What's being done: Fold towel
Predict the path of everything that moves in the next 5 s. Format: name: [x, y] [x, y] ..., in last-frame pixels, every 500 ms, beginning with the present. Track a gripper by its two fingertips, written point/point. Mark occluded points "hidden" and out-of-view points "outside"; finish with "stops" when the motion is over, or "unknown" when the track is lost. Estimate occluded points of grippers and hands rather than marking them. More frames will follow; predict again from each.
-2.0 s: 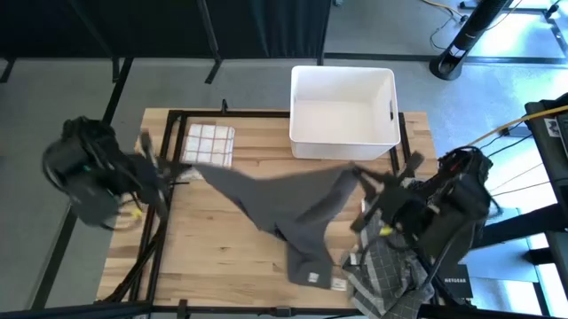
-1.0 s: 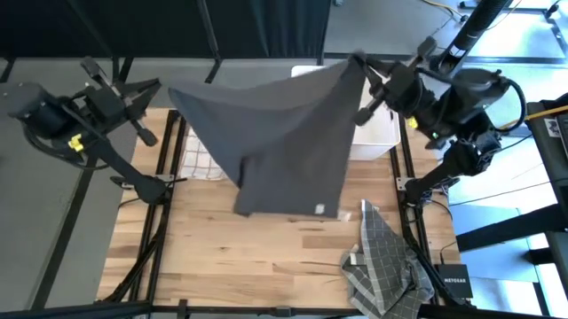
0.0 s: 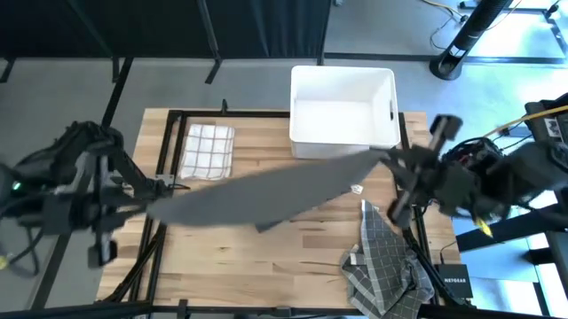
dark gray towel: [271, 193] [277, 198] [282, 199] [278, 188] [269, 200] [259, 211] [257, 209] [255, 207] [254, 212] [258, 221] [257, 211]
robot's left gripper: [155, 202]/[155, 203] [129, 197]/[129, 198] [132, 163]/[132, 163] [126, 169]/[126, 170] [111, 229]/[111, 230] [96, 207]/[96, 208] [120, 168]/[120, 169] [155, 169]/[155, 170] [174, 187]/[174, 187] [187, 182]/[187, 182] [193, 142]/[193, 142]
robot's right gripper: [369, 147]/[369, 147] [382, 149]/[382, 149] [403, 98]/[403, 98] [390, 113]/[391, 113] [391, 186]/[391, 186] [390, 164]/[390, 163] [343, 105]/[343, 105] [306, 116]/[306, 116] [295, 147]/[295, 147] [282, 148]/[282, 148] [271, 128]/[271, 128]

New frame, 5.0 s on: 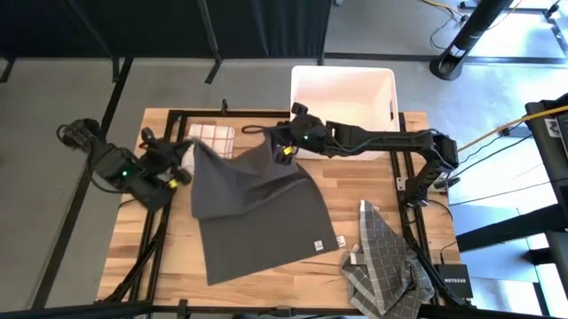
dark gray towel: [257, 211] [257, 208] [257, 214] [260, 217] [262, 220] [264, 223] [267, 224] [267, 224] [268, 225] [268, 226] [270, 229]
robot's left gripper: [193, 142]/[193, 142] [192, 141]/[193, 141] [189, 166]/[189, 166] [193, 190]/[193, 190] [197, 233]/[197, 233] [203, 253]/[203, 253] [200, 271]/[200, 271] [202, 266]/[202, 266] [205, 261]/[205, 265] [230, 233]/[231, 242] [228, 205]/[232, 211]
robot's right gripper: [271, 128]/[271, 128] [264, 134]/[264, 134] [271, 148]/[271, 148] [288, 166]/[288, 166] [310, 197]/[310, 197] [325, 216]/[325, 216] [331, 226]/[331, 226] [336, 234]/[336, 234] [343, 243]/[342, 236] [317, 240]/[316, 230] [300, 229]/[300, 221]

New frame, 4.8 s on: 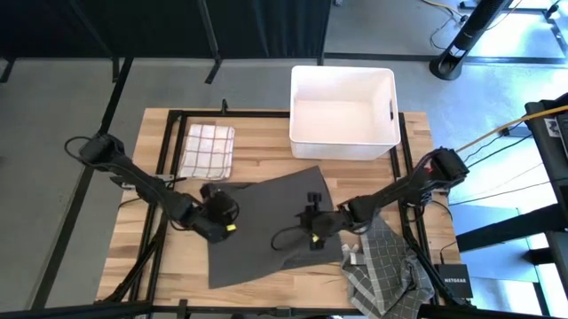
dark gray towel: [268, 226] [274, 234] [279, 242] [280, 244] [280, 244] [275, 240] [265, 232] stops
robot's left gripper: [234, 203]/[238, 210] [217, 202]/[222, 208] [224, 206]/[228, 212] [237, 197]/[238, 204] [242, 188]/[243, 195] [241, 196]/[241, 196] [226, 181]/[227, 181] [229, 182]/[229, 183] [238, 183]/[241, 190] [243, 248]/[240, 256] [230, 285]/[227, 295]
robot's right gripper: [296, 226]/[296, 217] [309, 253]/[309, 245] [319, 276]/[318, 269] [286, 228]/[287, 220] [289, 231]/[289, 223] [289, 231]/[289, 223] [290, 232]/[290, 224] [290, 235]/[290, 227] [291, 238]/[291, 229] [305, 281]/[303, 272] [306, 310]/[303, 300]

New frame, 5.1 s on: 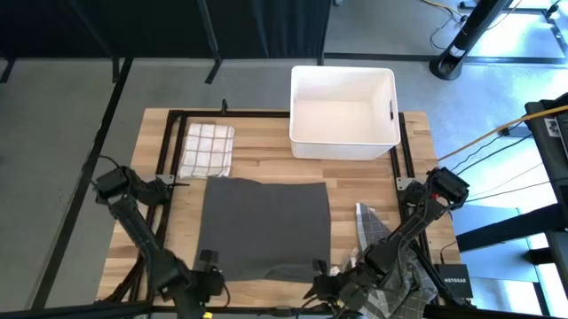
dark gray towel: [264, 231] [264, 231] [264, 231] [264, 231] [264, 231] [265, 233] [265, 228] [265, 215] [264, 208] [263, 217] [262, 225]
robot's left gripper: [220, 281]/[218, 290] [193, 274]/[192, 283] [195, 273]/[194, 280] [194, 275]/[194, 276] [194, 275]/[194, 276] [199, 280]/[199, 280] [211, 239]/[211, 240] [201, 173]/[201, 174] [186, 135]/[186, 135] [194, 168]/[195, 168] [196, 208]/[196, 208]
robot's right gripper: [307, 310]/[304, 299] [310, 299]/[308, 289] [321, 297]/[320, 287] [324, 285]/[323, 276] [326, 280]/[326, 280] [326, 282]/[326, 282] [327, 256]/[327, 256] [329, 187]/[329, 187] [344, 134]/[344, 134] [336, 168]/[336, 168] [330, 225]/[330, 225]

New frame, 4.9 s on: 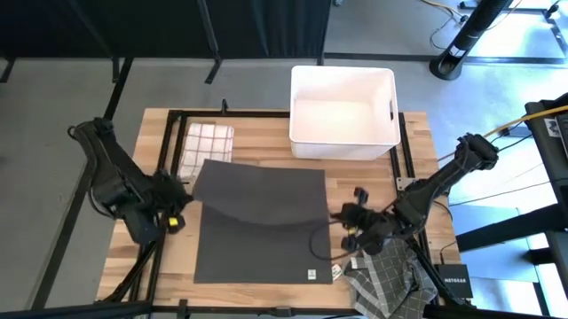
dark gray towel: [262, 224] [262, 230] [262, 235] [264, 237] stops
robot's left gripper: [194, 198]/[195, 198] [194, 238]/[194, 238] [192, 264]/[192, 264] [190, 277]/[190, 277] [192, 284]/[193, 288] [202, 279]/[203, 289] [216, 264]/[216, 273] [219, 263]/[219, 276] [230, 214]/[232, 228] [216, 179]/[221, 192] [221, 185]/[225, 196]
robot's right gripper: [331, 214]/[331, 214] [333, 250]/[333, 250] [330, 276]/[330, 276] [335, 283]/[335, 283] [335, 285]/[335, 282] [326, 286]/[326, 277] [312, 272]/[312, 262] [310, 267]/[311, 257] [303, 235]/[305, 222] [297, 206]/[299, 193] [309, 197]/[311, 185]

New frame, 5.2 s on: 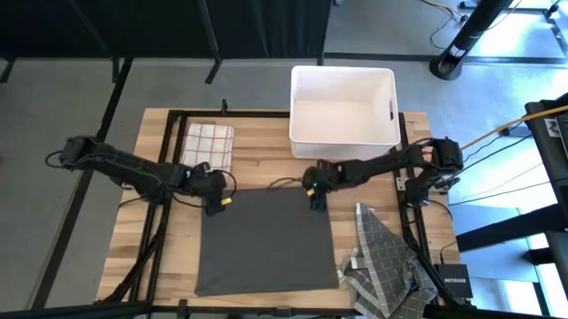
dark gray towel: [266, 241] [266, 241] [266, 241] [266, 241] [267, 238] [271, 219] [274, 219] [275, 228] [277, 233] stops
robot's left gripper: [220, 184]/[223, 195] [215, 184]/[218, 195] [211, 190]/[214, 200] [211, 199]/[211, 200] [211, 199]/[211, 199] [215, 176]/[215, 177] [217, 190]/[217, 191] [217, 222]/[217, 223] [220, 235]/[220, 235] [220, 245]/[220, 246] [220, 244]/[220, 245]
robot's right gripper: [309, 194]/[311, 183] [316, 195]/[317, 184] [317, 196]/[318, 186] [317, 191]/[317, 189] [323, 194]/[323, 193] [327, 176]/[327, 175] [331, 193]/[331, 192] [338, 223]/[338, 222] [342, 244]/[342, 243] [341, 253]/[341, 252] [342, 253]/[342, 252]

